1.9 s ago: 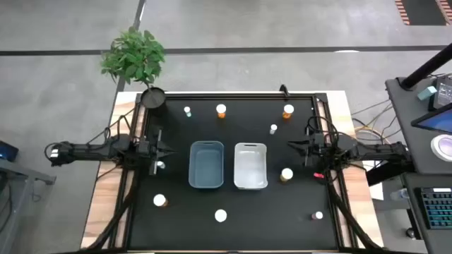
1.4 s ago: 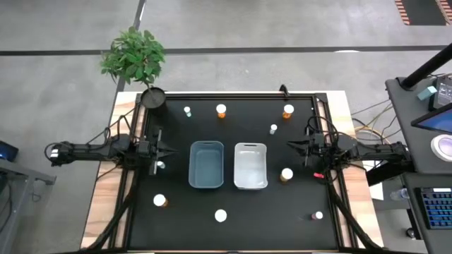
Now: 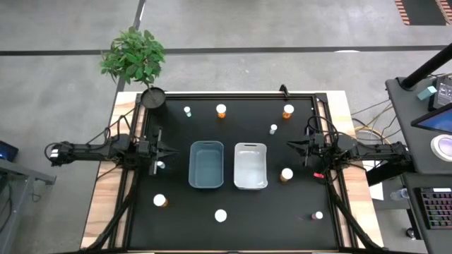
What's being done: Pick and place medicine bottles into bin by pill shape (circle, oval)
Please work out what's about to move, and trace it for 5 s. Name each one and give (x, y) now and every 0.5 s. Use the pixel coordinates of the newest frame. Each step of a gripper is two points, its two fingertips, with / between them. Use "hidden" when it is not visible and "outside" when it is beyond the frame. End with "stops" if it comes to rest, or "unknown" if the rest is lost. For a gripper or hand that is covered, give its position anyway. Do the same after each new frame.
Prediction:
left gripper: (179, 151)/(179, 152) (179, 151)/(179, 152) (179, 151)/(179, 152) (179, 151)/(179, 152) (170, 141)/(170, 142) (161, 131)/(162, 132) (175, 126)/(175, 127) (194, 122)/(194, 124) (208, 118)/(208, 121) (214, 114)/(216, 121) (221, 110)/(223, 120)
right gripper: (286, 142)/(286, 144) (286, 142)/(286, 144) (286, 142)/(286, 144) (286, 142)/(286, 144) (287, 141)/(287, 143) (288, 141)/(288, 142) (296, 130)/(296, 131) (306, 116)/(306, 117) (311, 109)/(311, 110) (309, 111)/(308, 113) (307, 114)/(306, 116)

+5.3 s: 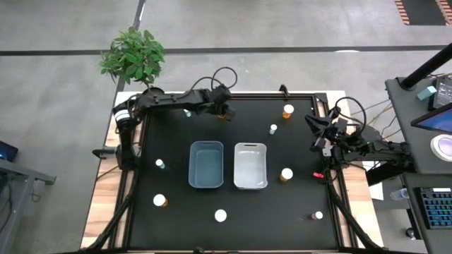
orange pill bottle with white cap: (221, 111) (221, 112) (222, 112) (222, 113) hidden (217, 144) hidden hidden hidden hidden hidden
left gripper: (225, 108)/(227, 120) (224, 109)/(227, 120) (224, 110)/(226, 120) (223, 111)/(225, 120) (223, 116)/(223, 126) (222, 142)/(218, 152) (210, 156)/(205, 165) (204, 154)/(199, 163) (203, 152)/(198, 162) (204, 148)/(197, 164) (205, 145)/(193, 166)

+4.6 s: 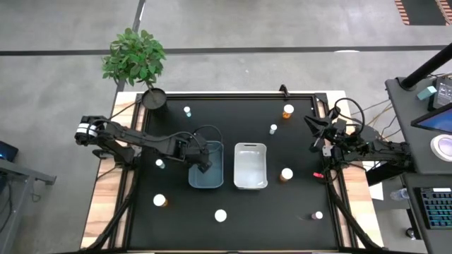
left gripper: (204, 147)/(196, 165) (205, 145)/(192, 167) (209, 139)/(202, 161) (213, 133)/(213, 155) (199, 121)/(206, 143) (192, 111)/(203, 132) (194, 104)/(202, 126) (197, 102)/(202, 124) stops
right gripper: (305, 115)/(304, 117) (304, 116)/(304, 118) (302, 118)/(301, 120) (300, 120)/(299, 122) (305, 116)/(304, 118) (314, 109)/(313, 111) (319, 102)/(318, 104) (330, 99)/(329, 101) (347, 95)/(345, 97) (354, 95)/(352, 97) (336, 103)/(334, 105)

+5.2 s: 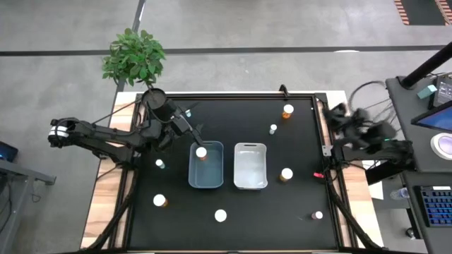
left gripper: (198, 102)/(203, 124) (199, 101)/(206, 119) (200, 99)/(209, 114) (201, 98)/(212, 109) (198, 97)/(210, 108) (198, 97)/(210, 107) (200, 98)/(210, 111) (204, 102)/(210, 120) (206, 106)/(209, 127) (205, 123)/(207, 140) (204, 122)/(207, 138)
right gripper: (324, 107)/(323, 109) (313, 118)/(312, 120) (302, 128)/(302, 130) (291, 138)/(291, 140) (291, 138)/(291, 140) (290, 139)/(290, 141) (291, 135)/(291, 137) (294, 125)/(293, 127) (294, 115)/(293, 117) (294, 109)/(293, 112) (283, 105)/(282, 108)

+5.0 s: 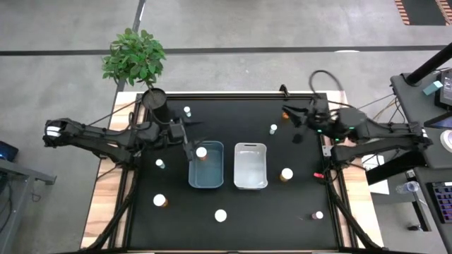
small white pill bottle: (273, 129) hidden hidden hidden hidden hidden hidden hidden hidden hidden (253, 146)
right gripper: (283, 105)/(282, 108) (278, 107)/(277, 115) (274, 109)/(274, 120) (271, 111)/(274, 125) (268, 117)/(274, 129) (267, 124)/(276, 132) (268, 126)/(276, 132) (269, 128)/(275, 133) (267, 124)/(272, 130) (260, 131)/(263, 136) (251, 145)/(251, 150)

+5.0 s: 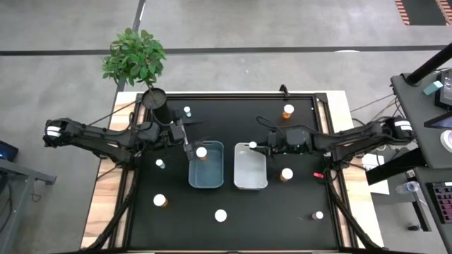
small white pill bottle: (253, 146) (253, 151) (256, 155) (255, 152) (254, 153) (253, 153) (252, 155) stops
left gripper: (203, 122)/(210, 138) (214, 131)/(213, 150) (241, 144)/(242, 158) (253, 149)/(253, 162) (253, 150)/(253, 162) (253, 152)/(253, 161) (252, 155)/(253, 162) (252, 155)/(252, 162) (252, 155)/(252, 163) (249, 152)/(248, 164) (240, 146)/(240, 159)
right gripper: (251, 145)/(251, 150) (250, 150)/(250, 155) (253, 153)/(252, 158) (252, 150)/(251, 156) (251, 149)/(251, 157) (251, 147)/(251, 159) (251, 148)/(250, 160) (250, 149)/(250, 160) (250, 151)/(250, 159) (251, 153)/(251, 160) (251, 155)/(251, 162)

